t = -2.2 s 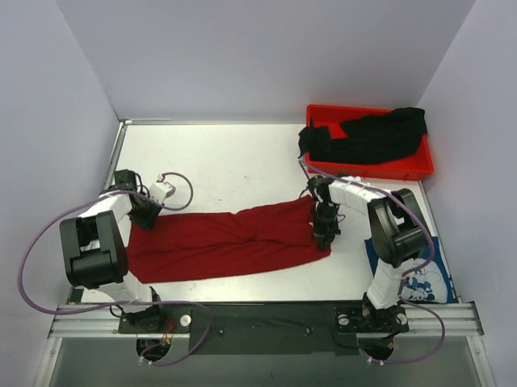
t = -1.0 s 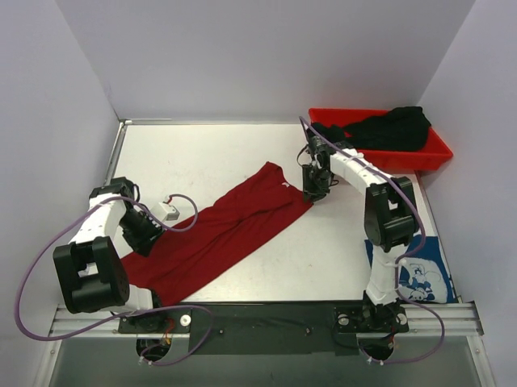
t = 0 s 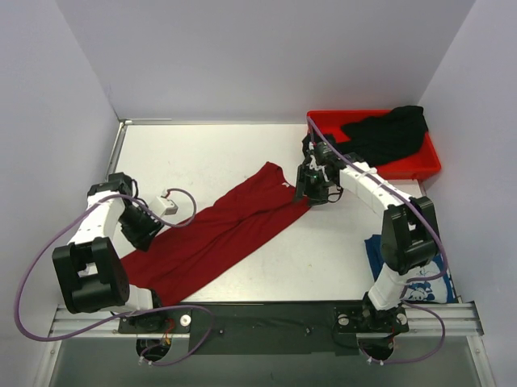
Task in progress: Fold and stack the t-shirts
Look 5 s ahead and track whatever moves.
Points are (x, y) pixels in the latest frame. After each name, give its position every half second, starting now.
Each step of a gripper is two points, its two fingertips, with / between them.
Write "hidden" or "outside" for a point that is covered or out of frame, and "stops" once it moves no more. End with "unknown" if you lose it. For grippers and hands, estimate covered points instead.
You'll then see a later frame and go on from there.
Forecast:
dark red t-shirt: (217, 234) (215, 234) (211, 229) (221, 221) (229, 220) (237, 219) (239, 219) (239, 219) (242, 218) (246, 216) (246, 215)
robot's left gripper: (142, 243)/(148, 251) (139, 233)/(146, 241) (140, 232)/(147, 241) (161, 238)/(168, 246) (194, 256)/(197, 265) (179, 246)/(184, 256) (183, 232)/(184, 245) (185, 250)/(183, 264) (187, 259)/(181, 274) (195, 285)/(182, 298) (196, 284)/(193, 287)
robot's right gripper: (295, 202)/(305, 205) (303, 203)/(304, 203) (292, 176)/(292, 176) (293, 160)/(293, 160) (290, 142)/(295, 144) (283, 129)/(298, 131) (260, 286)/(252, 264) (245, 312)/(235, 300) (244, 301)/(244, 301) (254, 298)/(254, 298) (255, 297)/(255, 297)

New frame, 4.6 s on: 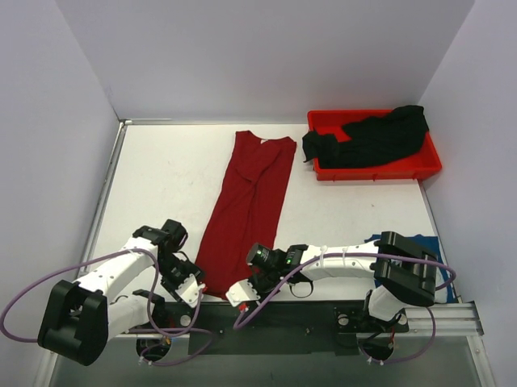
dark red t-shirt: (246, 215) (246, 215) (250, 205) (254, 193) (254, 187) (255, 184) (256, 183) (257, 182) (257, 183) (256, 195) (256, 220)
robot's left gripper: (197, 281)/(184, 294) (197, 283)/(197, 283) (218, 230)/(218, 230) (226, 194)/(226, 194) (227, 183)/(227, 183) (224, 172)/(229, 180) (219, 172)/(222, 191) (222, 219)/(215, 239) (219, 211)/(214, 225) (212, 231)/(212, 231) (214, 243)/(214, 243)
robot's right gripper: (255, 298)/(255, 298) (255, 294)/(255, 294) (262, 240)/(262, 240) (275, 207)/(275, 207) (277, 194)/(277, 194) (279, 188)/(284, 187) (274, 208)/(281, 199) (274, 246)/(274, 232) (272, 236)/(272, 236) (274, 243)/(274, 243) (284, 267)/(284, 267)

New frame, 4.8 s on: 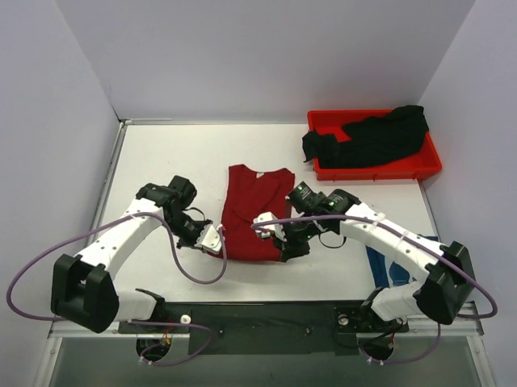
dark red t-shirt: (255, 214) (257, 231) (263, 228) (266, 222) (273, 218) (273, 218) (275, 216) (277, 211) (277, 211) (278, 211) (298, 218)
robot's left gripper: (209, 251)/(209, 251) (216, 226)/(216, 226) (233, 192)/(233, 192) (245, 184)/(245, 184) (249, 169)/(254, 180) (256, 172)/(257, 174) (255, 184)/(256, 185) (242, 182)/(246, 185) (241, 226)/(244, 230) (242, 225)/(246, 230) (216, 198)/(231, 210)
robot's right gripper: (280, 260)/(280, 260) (290, 234)/(290, 234) (301, 208)/(301, 208) (307, 205)/(307, 205) (315, 204)/(320, 204) (314, 199)/(314, 199) (310, 196)/(310, 196) (312, 200)/(324, 202) (304, 218)/(316, 224) (305, 216)/(305, 216) (327, 216)/(327, 216)

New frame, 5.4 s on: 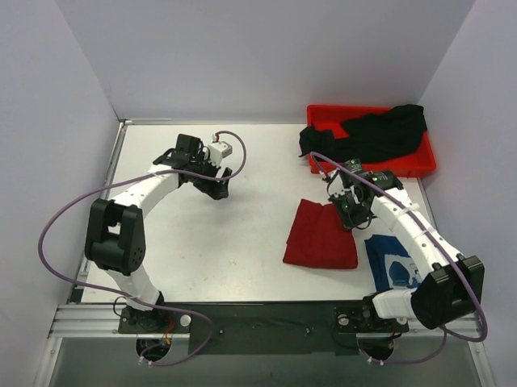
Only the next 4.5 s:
dark red t-shirt: (322, 236) (366, 258) (392, 262) (400, 268) (403, 270) (405, 271) (405, 270) (407, 269) (409, 269) (413, 269)
robot's left gripper: (211, 183)/(227, 195) (208, 183)/(226, 194) (206, 182)/(223, 194) (204, 182)/(221, 193) (204, 182)/(221, 193) (202, 182)/(220, 192) (191, 180)/(210, 194) (157, 200)/(183, 205) (145, 218)/(171, 215) (146, 218)/(171, 215)
robot's right gripper: (346, 229)/(346, 229) (387, 249)/(387, 249) (411, 247)/(411, 247) (425, 250)/(425, 250) (436, 258)/(436, 257) (435, 218)/(464, 198) (313, 186)/(337, 168) (304, 215)/(327, 202) (316, 210)/(341, 200) (320, 225)/(344, 215)

